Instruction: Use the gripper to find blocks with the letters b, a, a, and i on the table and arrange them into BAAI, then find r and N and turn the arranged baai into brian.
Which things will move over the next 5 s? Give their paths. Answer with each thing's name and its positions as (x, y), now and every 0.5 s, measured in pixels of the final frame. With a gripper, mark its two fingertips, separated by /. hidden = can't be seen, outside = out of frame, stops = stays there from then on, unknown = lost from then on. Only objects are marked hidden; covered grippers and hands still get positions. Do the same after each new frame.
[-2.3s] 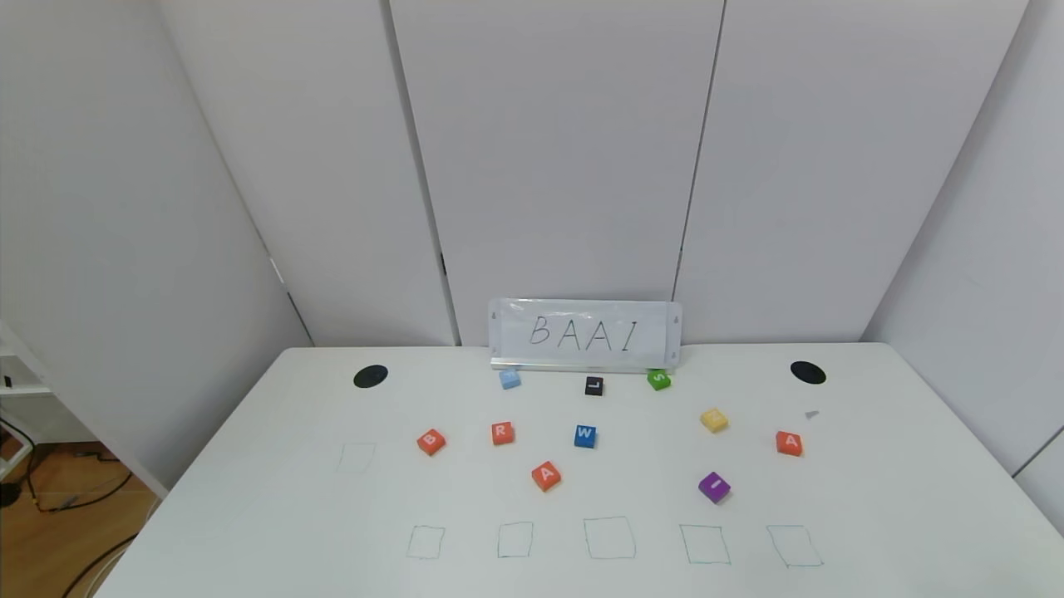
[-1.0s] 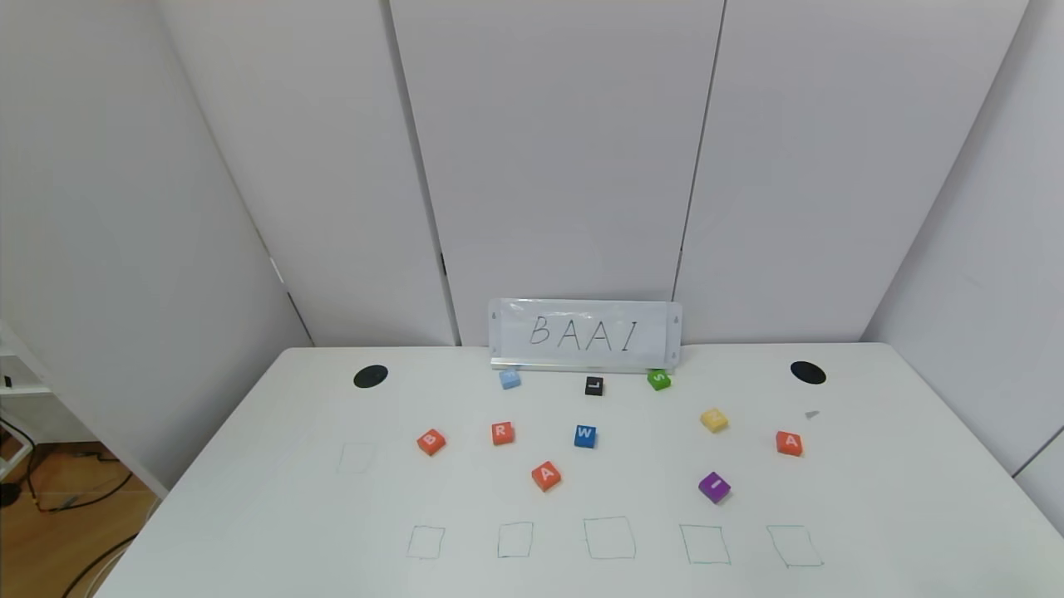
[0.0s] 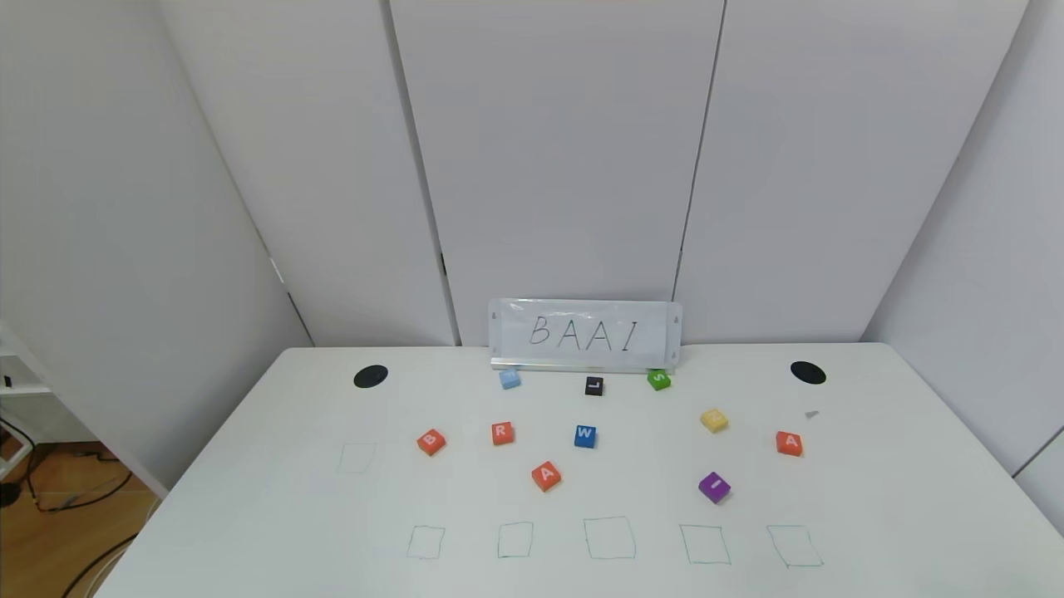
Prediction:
robot's left gripper: outside outside outside/(66, 525) outside/(104, 506) (73, 410)/(200, 411) (241, 353)/(334, 351) (302, 387)/(388, 379) (314, 392)/(398, 374) (324, 392)/(409, 364) (332, 384)/(418, 347) (360, 419)/(437, 378)
robot's right gripper: outside outside outside outside (998, 433)/outside (893, 401)/(990, 400) (848, 387)/(937, 392) (826, 392)/(912, 396) stops

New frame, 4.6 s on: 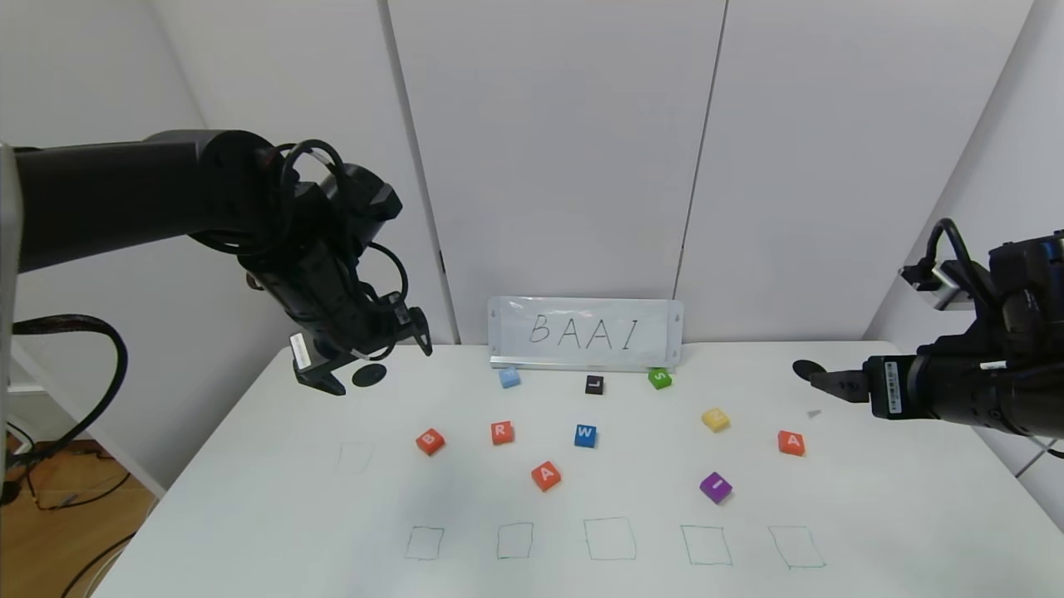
robot's left gripper: (339, 390)/(423, 351) (362, 424)/(438, 383) (372, 448)/(443, 407) (378, 461)/(445, 421) (387, 462)/(448, 421) (393, 462)/(451, 420) (393, 463)/(451, 422) (402, 458)/(442, 431) (415, 452)/(431, 441) stops

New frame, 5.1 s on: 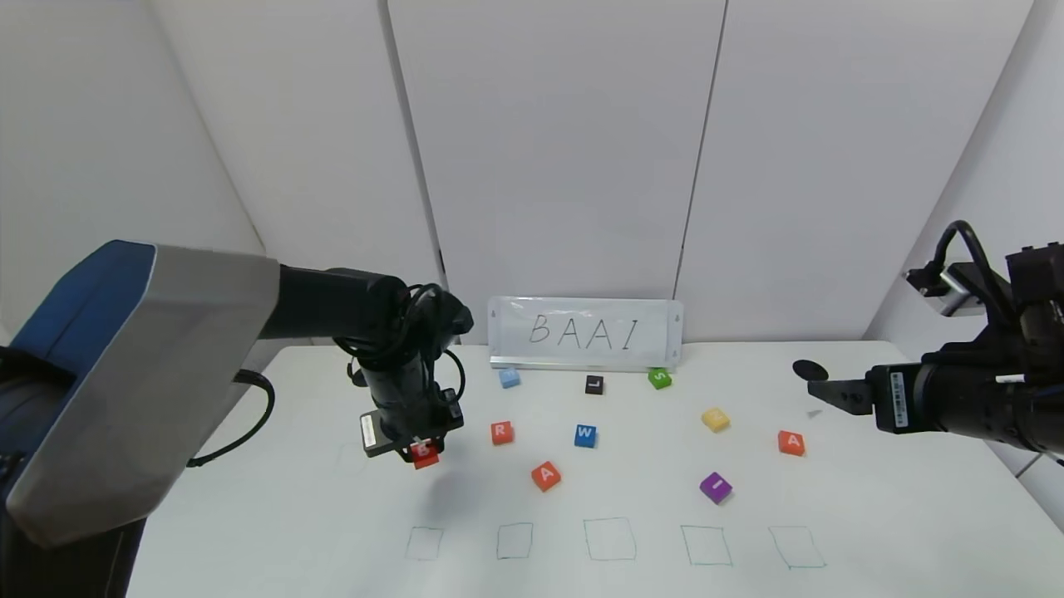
red letter B block: (424, 453) (416, 472) (422, 507) (422, 519) (422, 530) (422, 540) stops
robot's left gripper: (413, 459)/(433, 451) (405, 474)/(427, 470) (414, 503)/(436, 502) (406, 536)/(429, 535) (407, 540)/(430, 539) (411, 544)/(433, 543) (409, 550)/(431, 549) (394, 548)/(450, 546) (388, 542)/(459, 538) (382, 520)/(461, 515) (382, 480)/(467, 469)

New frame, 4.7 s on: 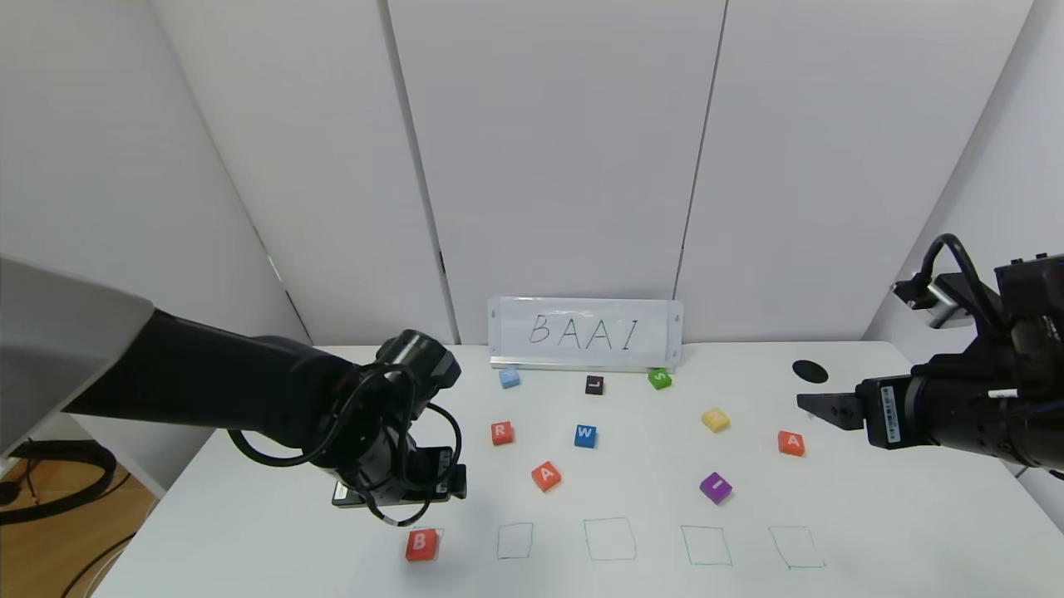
robot's left gripper: (375, 507)/(457, 501) (400, 461)/(484, 446) (436, 461)/(517, 435) (474, 468)/(548, 433) (498, 476)/(567, 438) (506, 488)/(571, 448) (505, 499)/(566, 460) (500, 504)/(559, 464) (500, 506)/(559, 466) (517, 496)/(546, 477) (522, 491)/(537, 481)

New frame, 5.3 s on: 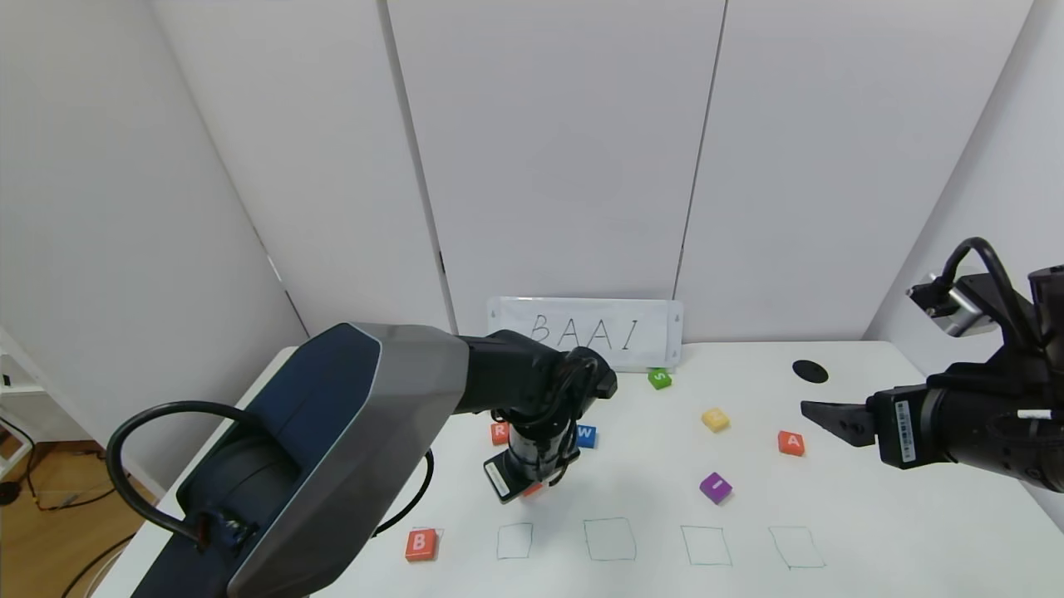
red letter A block: (530, 483) (522, 468) (516, 483) (517, 507) (516, 527) hidden hidden hidden hidden hidden (519, 545)
robot's left gripper: (521, 489)/(537, 479) (516, 469)/(534, 461) (505, 480)/(525, 475) (506, 513)/(529, 510) (511, 532)/(533, 530) (502, 555)/(524, 554) (502, 554)/(524, 553) (506, 552)/(527, 551) (505, 550)/(526, 549) (504, 550)/(525, 549) (488, 551)/(543, 547)

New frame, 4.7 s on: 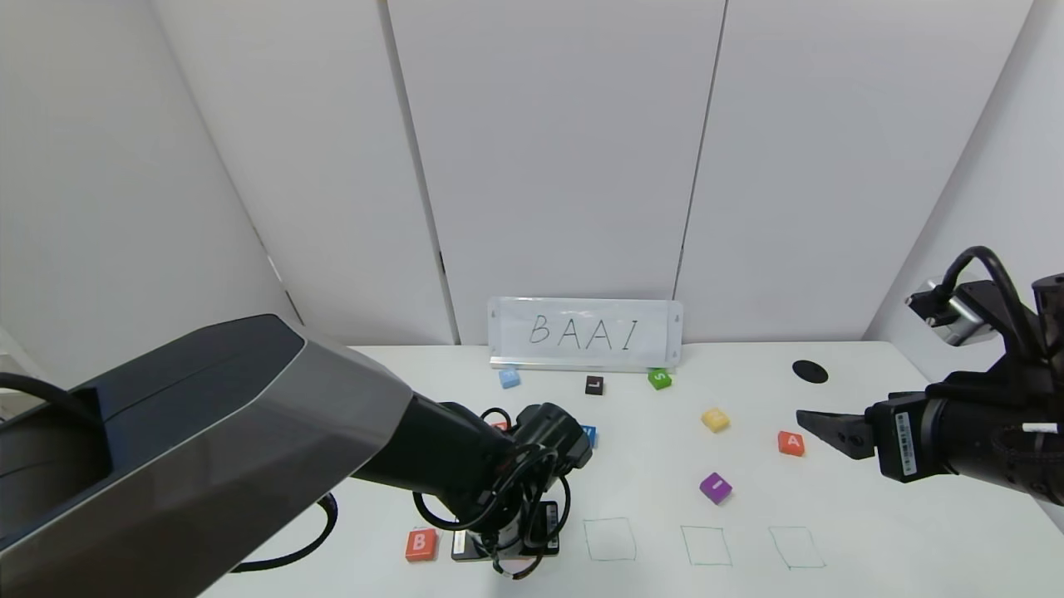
robot's left gripper: (495, 551)/(534, 549) (484, 543)/(548, 538) (470, 495)/(548, 488) (421, 437)/(506, 431) (351, 406)/(445, 403) (290, 406)/(391, 411) (256, 385)/(357, 388) (236, 383)/(339, 384) stops
robot's right gripper: (808, 424)/(901, 407) (809, 424)/(902, 407) (818, 417)/(912, 399) (820, 415)/(915, 397) (817, 417)/(912, 399) (811, 424)/(903, 407) (821, 421)/(915, 411) (828, 421)/(922, 426) (809, 419)/(896, 430) (790, 422)/(868, 435) (777, 431)/(851, 444)

